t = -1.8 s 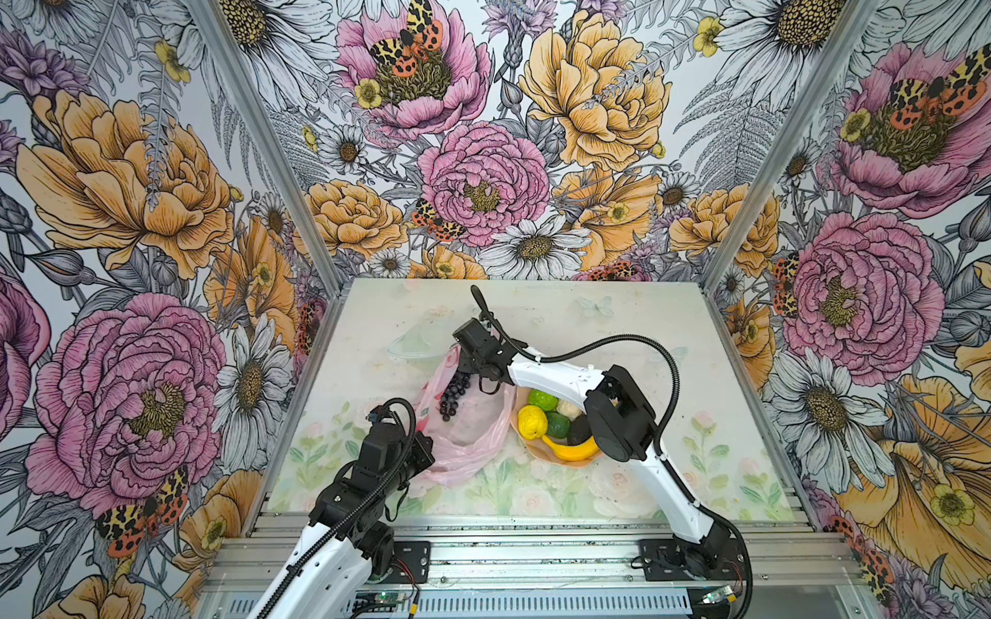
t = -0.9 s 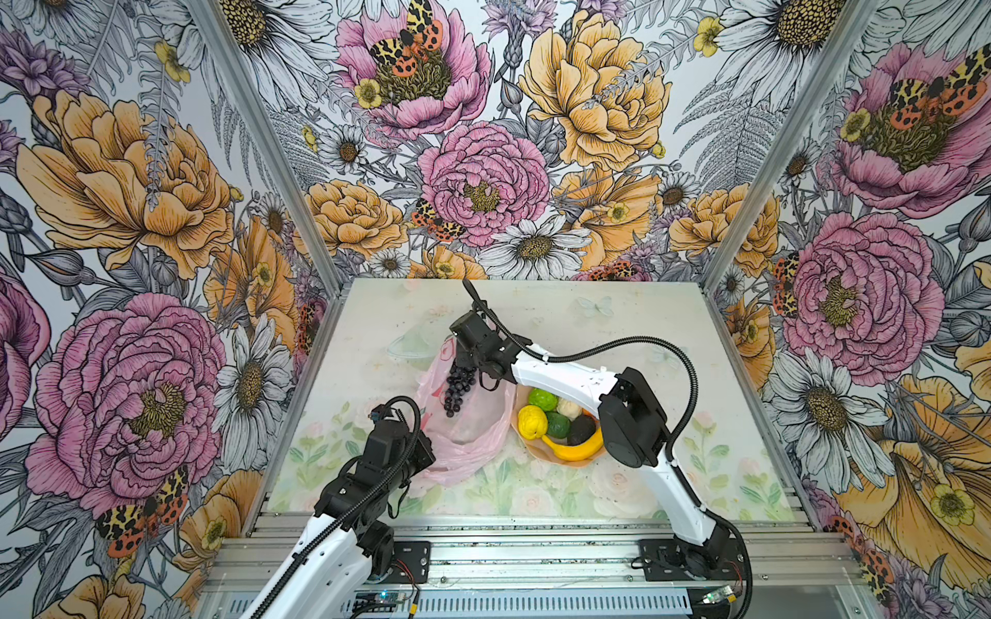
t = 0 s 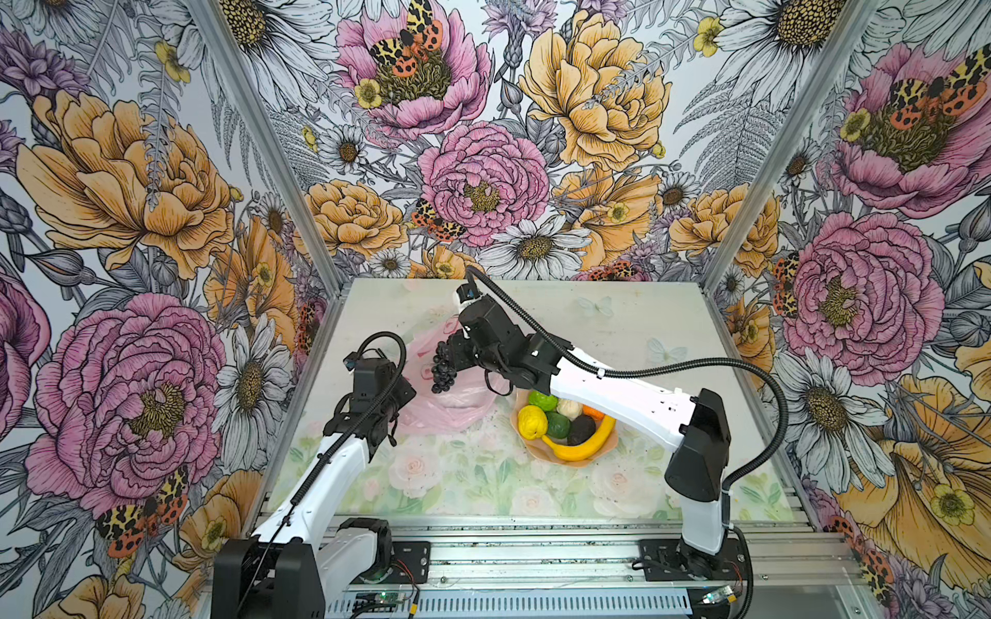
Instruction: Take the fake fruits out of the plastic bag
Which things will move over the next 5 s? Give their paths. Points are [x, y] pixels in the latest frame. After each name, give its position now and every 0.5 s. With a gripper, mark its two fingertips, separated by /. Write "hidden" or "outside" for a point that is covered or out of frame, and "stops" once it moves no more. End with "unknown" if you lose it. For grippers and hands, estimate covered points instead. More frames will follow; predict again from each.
dark grape bunch: [444, 367] [495, 334] [522, 359] [532, 375] [543, 372] [546, 371] [552, 372] [559, 374] stops
robot's right gripper: [453, 338]/[454, 337] [504, 309]/[504, 309] [532, 334]/[532, 334] [542, 355]/[543, 355] [561, 345]/[562, 345] [570, 352]/[571, 352] [576, 367]/[576, 367] [587, 374]/[588, 374] [600, 380]/[601, 380] [608, 393]/[609, 393] [611, 393]/[613, 393]

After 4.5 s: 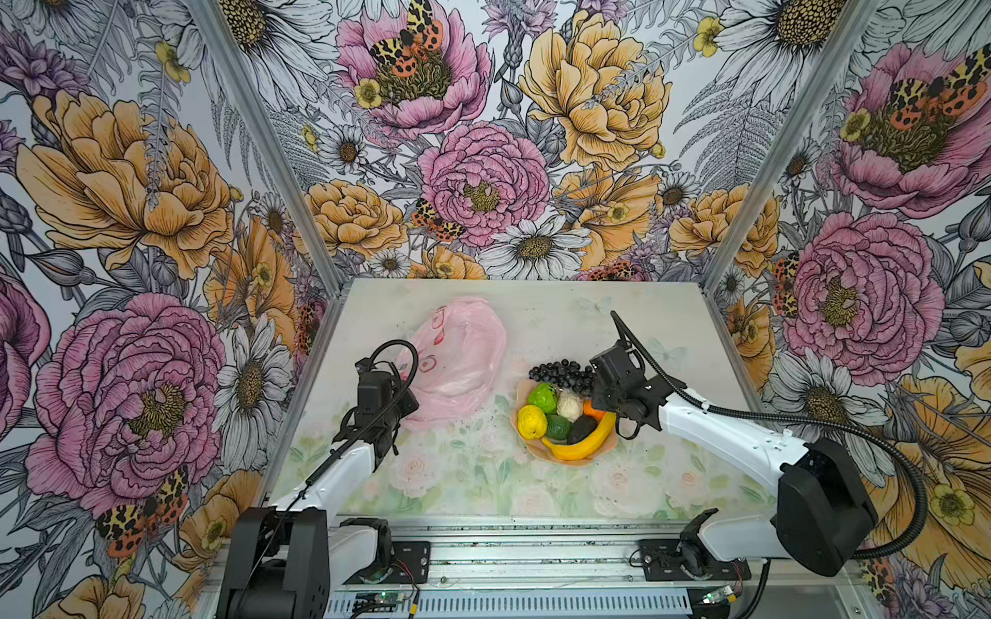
pink plastic bag: [454, 361] [456, 360] [463, 355] [488, 335] [513, 316] [526, 308] stops
robot's left gripper: [404, 390]/[404, 390] [405, 390]/[405, 390] [413, 389]/[413, 389] [432, 358]/[432, 358] [462, 319]/[462, 319] [478, 311]/[502, 308] [447, 310]/[482, 302] [407, 378]/[444, 366] [400, 386]/[437, 375] stops
robot's right gripper: [608, 393]/[609, 393] [611, 393]/[613, 393] [601, 385]/[622, 388] [600, 377]/[632, 384] [615, 391]/[646, 402] [615, 405]/[647, 422] [605, 418]/[639, 437] [595, 427]/[626, 447] [583, 420]/[609, 439] [572, 421]/[593, 437] [563, 414]/[584, 429]

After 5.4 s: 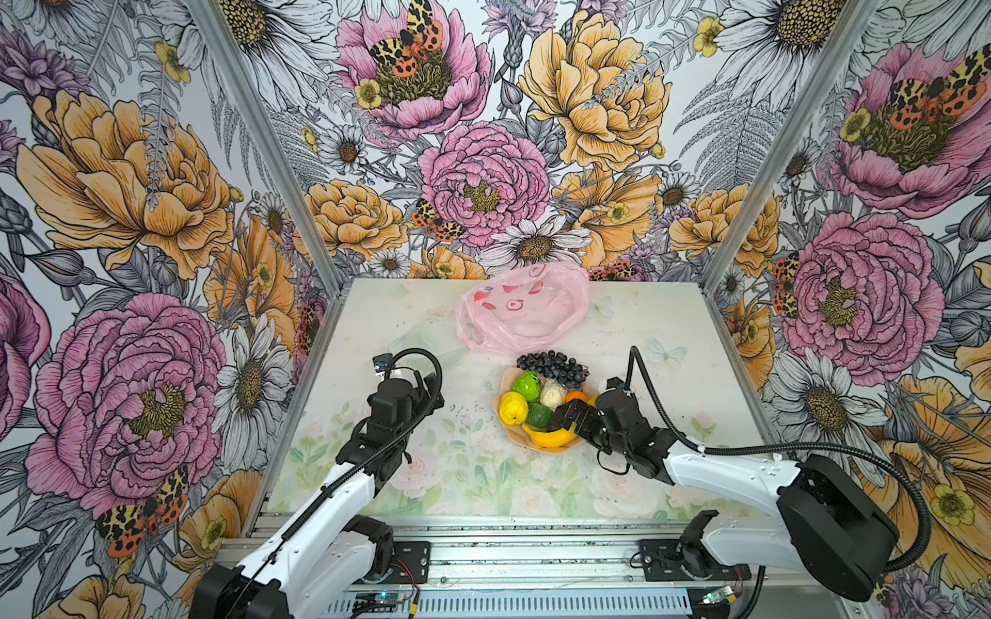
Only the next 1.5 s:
robot's left gripper: [395, 387]/[433, 376] [391, 389]/[429, 377] [358, 374]/[397, 358] [354, 367]/[392, 355]
robot's right gripper: [557, 411]/[585, 428] [581, 409]/[611, 423] [635, 366]/[676, 376] [640, 373]/[680, 376]

